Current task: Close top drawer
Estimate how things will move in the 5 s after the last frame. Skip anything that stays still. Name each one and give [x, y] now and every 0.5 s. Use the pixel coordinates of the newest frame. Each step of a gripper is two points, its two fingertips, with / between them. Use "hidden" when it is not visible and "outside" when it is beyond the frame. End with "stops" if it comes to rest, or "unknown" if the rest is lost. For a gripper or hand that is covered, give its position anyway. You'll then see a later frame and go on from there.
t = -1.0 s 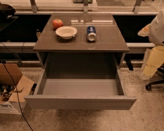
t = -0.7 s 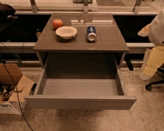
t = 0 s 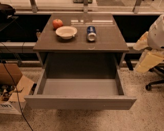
gray top drawer: [81, 81] [81, 81] [81, 81] [81, 81] [81, 81] [81, 81] [81, 81] [81, 78] [81, 73] [81, 73] [81, 71]
robot gripper with yellow fingers: [134, 48]/[137, 71] [129, 63]/[130, 71] [127, 72]/[128, 75] [125, 77]/[126, 80] [121, 85]/[123, 87] [117, 94]/[118, 96] [114, 102]/[114, 105] [112, 103]/[113, 105] [112, 98]/[113, 100] [110, 95]/[111, 98] [106, 90]/[106, 92]

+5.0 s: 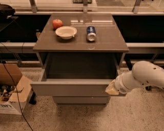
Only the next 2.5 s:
gray top drawer: [81, 71] [81, 70] [81, 66] [81, 63] [81, 60] [81, 57]
robot gripper with yellow fingers: [106, 90]/[106, 92] [104, 87]/[105, 89] [102, 82]/[103, 84] [100, 77]/[101, 79] [101, 69]/[99, 80] [103, 64]/[97, 84]

